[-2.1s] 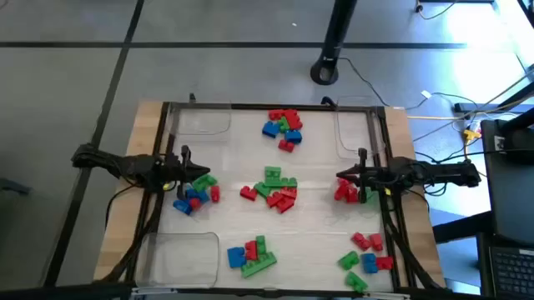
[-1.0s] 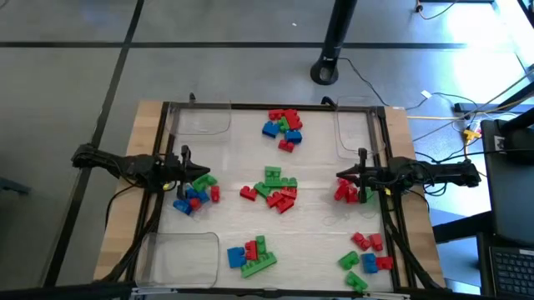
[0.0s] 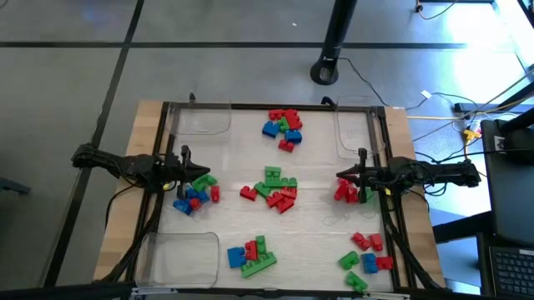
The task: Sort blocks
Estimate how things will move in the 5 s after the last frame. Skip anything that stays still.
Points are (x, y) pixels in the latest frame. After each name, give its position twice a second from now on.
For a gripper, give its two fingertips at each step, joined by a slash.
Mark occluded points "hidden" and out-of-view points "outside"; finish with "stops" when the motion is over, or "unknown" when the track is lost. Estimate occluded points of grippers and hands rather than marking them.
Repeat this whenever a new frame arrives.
robot's left gripper: (210, 171)/(210, 171) (210, 171)/(210, 171) (210, 171)/(210, 171) (210, 171)/(210, 171) (201, 159)/(201, 159) (193, 142)/(193, 142) (191, 136)/(191, 136) stops
robot's right gripper: (336, 176)/(336, 175) (336, 176)/(336, 175) (336, 176)/(336, 175) (336, 176)/(336, 174) (338, 171)/(338, 170) (339, 158)/(339, 157) (305, 168)/(305, 167) (284, 185)/(283, 184) (291, 196)/(285, 184) (296, 200)/(291, 188) (293, 201)/(289, 190)

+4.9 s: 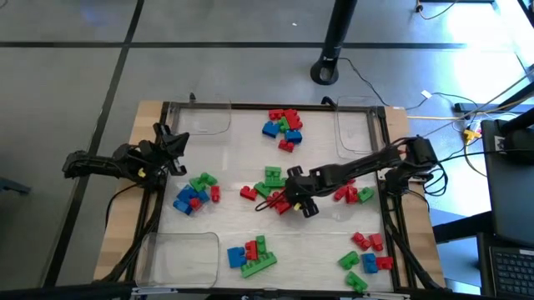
robot's right gripper: (294, 202)/(290, 190) (293, 199)/(289, 190) (290, 195)/(288, 189) (295, 189)/(293, 183) (328, 142)/(328, 136) (351, 121)/(352, 115) (354, 127)/(356, 121) (353, 129)/(357, 119) (351, 133)/(354, 121) stops

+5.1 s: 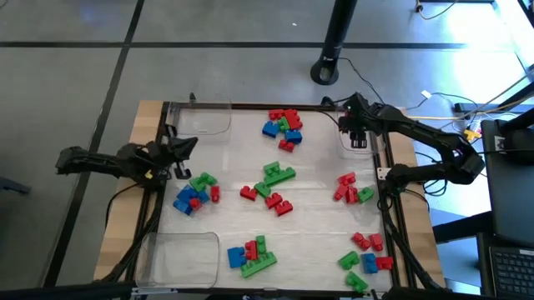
red block: hidden (350, 111) hidden hidden hidden (358, 125) (358, 125) (358, 125) (358, 125) (358, 125) hidden
red block: (286, 146) (286, 146) (286, 146) (286, 146) (286, 146) (286, 146) (286, 146) (286, 146) (286, 146) (286, 146) (296, 137)
robot's left gripper: (200, 140)/(200, 140) (243, 135)/(243, 135) (287, 129)/(287, 129) (282, 144)/(282, 144) (251, 142)/(251, 143) (239, 141)/(239, 141) stops
robot's right gripper: (352, 131)/(353, 119) (348, 127)/(349, 114) (348, 127)/(350, 114) (334, 135)/(335, 122) (307, 150)/(306, 136) (293, 161)/(290, 148) (290, 155)/(290, 143) (289, 153)/(290, 141) (289, 155)/(289, 143) (288, 152)/(288, 145) (288, 149)/(288, 144)

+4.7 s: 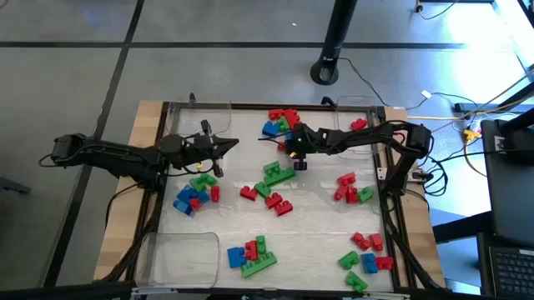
red block: (285, 147) (303, 131) (321, 115) hidden hidden hidden hidden (348, 112) stops
robot's right gripper: (288, 151)/(288, 145) (291, 146)/(292, 140) (324, 121)/(325, 114) (351, 113)/(354, 108) (354, 118)/(357, 112) (352, 120)/(358, 110) (339, 126)/(344, 114) (317, 154)/(316, 141) (305, 184)/(301, 170) (291, 210)/(286, 197) (285, 216)/(281, 204)

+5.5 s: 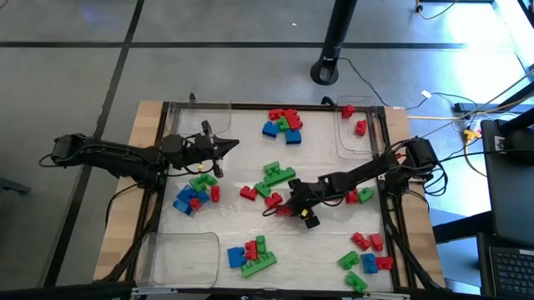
red block: (284, 209) (281, 209) (280, 209) (280, 208) (280, 207) (305, 174) (330, 141) hidden (346, 128) (346, 139) hidden
robot's right gripper: (291, 214)/(287, 205) (289, 215)/(285, 207) (282, 217)/(278, 202) (283, 213)/(281, 199) (283, 209)/(281, 202) (294, 191)/(293, 184) (336, 141)/(338, 133) (353, 126)/(357, 119) (352, 125)/(357, 116) (349, 128)/(355, 115) (324, 133)/(329, 119)

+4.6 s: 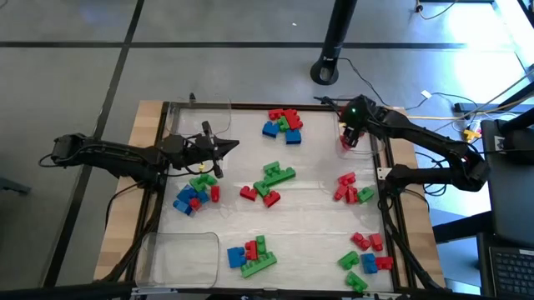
red block: (271, 198) (271, 198) (271, 198) (271, 198) (271, 199) (272, 200) (273, 203) (276, 205) (285, 195) (305, 173) (332, 141)
robot's right gripper: (346, 128)/(352, 115) (319, 137)/(323, 122) (299, 161)/(299, 145) (285, 192)/(280, 177) (278, 204)/(274, 189) (275, 206)/(272, 191) (274, 204)/(272, 196) (274, 201)/(273, 199) (281, 191)/(281, 190) (303, 166)/(303, 165) (335, 134)/(336, 133)

